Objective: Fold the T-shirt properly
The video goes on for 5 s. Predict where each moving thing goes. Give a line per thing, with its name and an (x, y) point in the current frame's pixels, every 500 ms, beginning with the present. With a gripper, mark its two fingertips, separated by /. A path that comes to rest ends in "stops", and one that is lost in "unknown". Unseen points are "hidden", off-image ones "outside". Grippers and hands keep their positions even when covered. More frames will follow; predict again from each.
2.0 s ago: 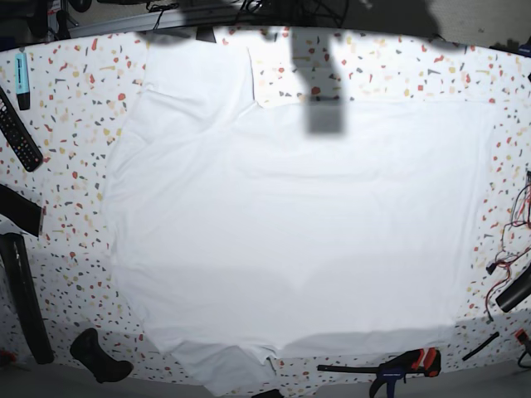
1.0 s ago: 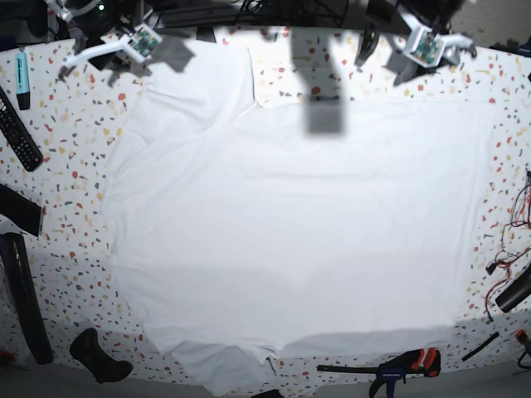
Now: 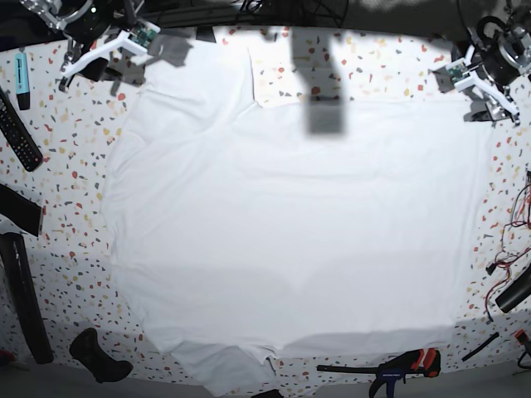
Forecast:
white T-shirt: (285, 219) (285, 219) (285, 219) (285, 219) (285, 219) (285, 219) (286, 219) (287, 221) (288, 223) (290, 226) (291, 239)
robot's left gripper: (468, 115)/(454, 82) (473, 128)/(459, 96) (476, 127)/(461, 97) (461, 108)/(461, 108) (462, 111)/(461, 111) (462, 112)/(461, 111) (462, 112)/(461, 111) (474, 131)/(474, 130) (474, 130)/(473, 129) (472, 144)/(472, 144) (481, 157)/(480, 157)
robot's right gripper: (147, 45)/(132, 76) (150, 45)/(135, 77) (152, 46)/(137, 77) (154, 46)/(138, 77) (163, 24)/(154, 56) (151, 37)/(144, 67) (179, 22)/(175, 52) (178, 26)/(175, 48) (183, 39)/(182, 42) (187, 99)/(185, 102) (187, 176)/(185, 179)

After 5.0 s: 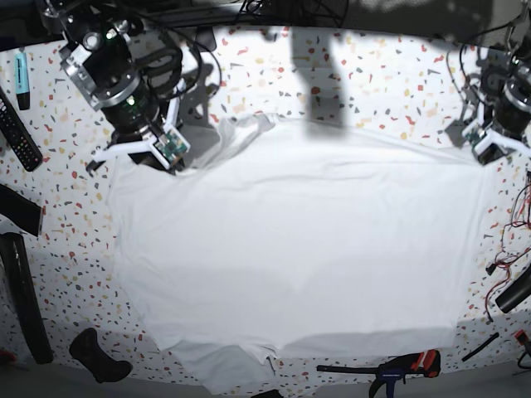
white T-shirt: (291, 239) (291, 248) (289, 259) (286, 269) (285, 274) stops
robot's left gripper: (481, 157)/(480, 157) (463, 200)/(462, 200) (449, 239)/(448, 239) (453, 258)/(453, 258) (453, 250)/(453, 250) (453, 254)/(452, 254) (453, 254)/(453, 254) (453, 254)/(453, 254) (453, 253)/(453, 253) (463, 261)/(444, 257) (464, 278)/(444, 273)
robot's right gripper: (187, 176)/(185, 179) (162, 186)/(159, 188) (156, 268)/(154, 270) (179, 316)/(176, 317) (191, 319)/(188, 320) (200, 331)/(174, 341) (220, 287)/(196, 296) (237, 275)/(213, 282) (269, 338)/(243, 345) (261, 332)/(236, 341) (248, 272)/(226, 280)

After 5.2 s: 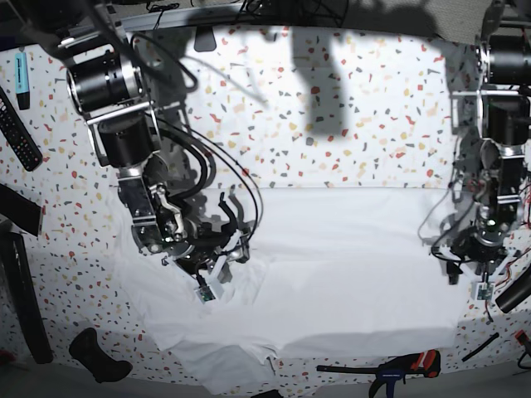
white T-shirt: (285, 274) (285, 273) (286, 272) (288, 266) (290, 258) (290, 258) (290, 258) (288, 252) (286, 234) (284, 213) (280, 194)
robot's left gripper: (468, 287)/(448, 285) (428, 254)/(409, 249) (434, 228)/(415, 224) (428, 206)/(409, 201) (421, 195)/(401, 189) (421, 196)/(402, 190) (421, 198)/(401, 191) (417, 197)/(397, 189) (421, 173)/(401, 163) (418, 139)/(398, 128) (409, 106)/(389, 93)
robot's right gripper: (248, 269)/(226, 277) (246, 270)/(224, 279) (221, 253)/(199, 258) (212, 210)/(191, 218) (203, 195)/(182, 205) (210, 248)/(188, 258) (210, 224)/(188, 233) (209, 213)/(188, 223) (216, 173)/(194, 185) (199, 127)/(176, 138) (199, 86)/(176, 99)

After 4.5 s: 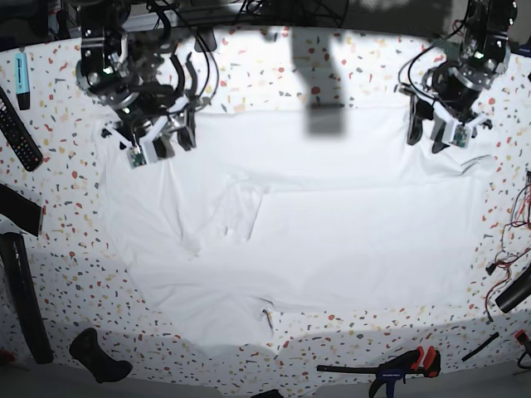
white T-shirt: (284, 213) (280, 194) (276, 174) (272, 155) stops
robot's left gripper: (418, 139)/(398, 128) (409, 106)/(389, 93) (409, 83)/(389, 69) (415, 87)/(394, 74) (436, 140)/(413, 129) (443, 168)/(421, 157) (437, 262)/(412, 250) (456, 283)/(436, 284) (454, 248)/(436, 252) (424, 254)/(405, 256) (421, 254)/(419, 254)
robot's right gripper: (199, 127)/(176, 138) (199, 86)/(176, 99) (166, 60)/(142, 73) (163, 62)/(138, 75) (161, 70)/(136, 82) (156, 105)/(130, 119) (153, 138)/(126, 150) (160, 131)/(134, 144) (162, 130)/(136, 143) (166, 132)/(141, 145) (167, 138)/(141, 151)

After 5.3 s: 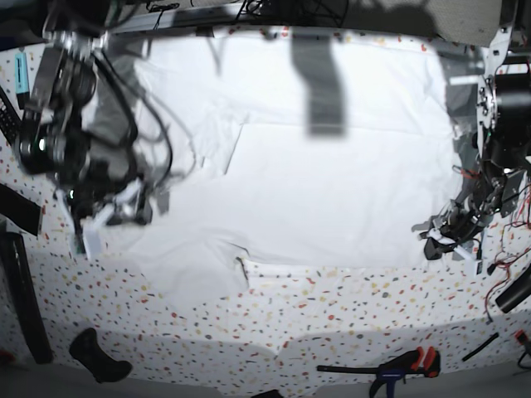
white T-shirt: (272, 157) (272, 157) (272, 157) (272, 156) (274, 155) (275, 150) (275, 142) (275, 125) (272, 108) (270, 100) (278, 99)
robot's left gripper: (421, 255)/(420, 256) (421, 259)/(420, 259) (421, 258)/(420, 259) (423, 263)/(421, 263) (422, 258)/(420, 258) (419, 250)/(418, 250) (414, 247)/(413, 246) (430, 216)/(428, 215) (434, 173)/(433, 172) (433, 145)/(428, 139) (472, 146)/(460, 137)
robot's right gripper: (154, 221)/(128, 230) (156, 267)/(136, 273) (139, 253)/(120, 261) (146, 247)/(143, 248) (152, 261)/(150, 261) (159, 243)/(158, 244) (108, 229)/(106, 230) (86, 198)/(84, 199) (96, 142)/(94, 144) (94, 106)/(78, 119) (118, 127)/(100, 143)

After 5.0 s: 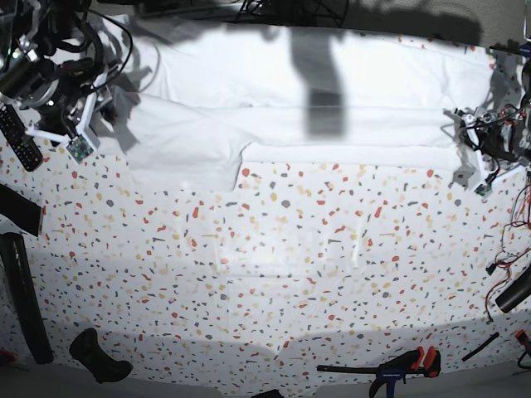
white T-shirt: (278, 99) (280, 101) (282, 103) (283, 104) (283, 104) (283, 122) (281, 159) (280, 181) stops
robot's left gripper: (472, 146)/(460, 137) (470, 151)/(458, 142) (489, 167)/(476, 160) outside/(521, 200) (450, 171)/(435, 164) (445, 134)/(431, 128) (430, 183)/(417, 179) (432, 194)/(418, 191) stops
robot's right gripper: (118, 127)/(100, 143) (156, 139)/(136, 153) (153, 139)/(135, 147) (153, 141)/(135, 149) (153, 141)/(135, 149) (157, 149)/(139, 156) (154, 210)/(138, 210) (133, 225)/(118, 227) (134, 297)/(120, 296) (174, 276)/(160, 273) (176, 274)/(175, 274)

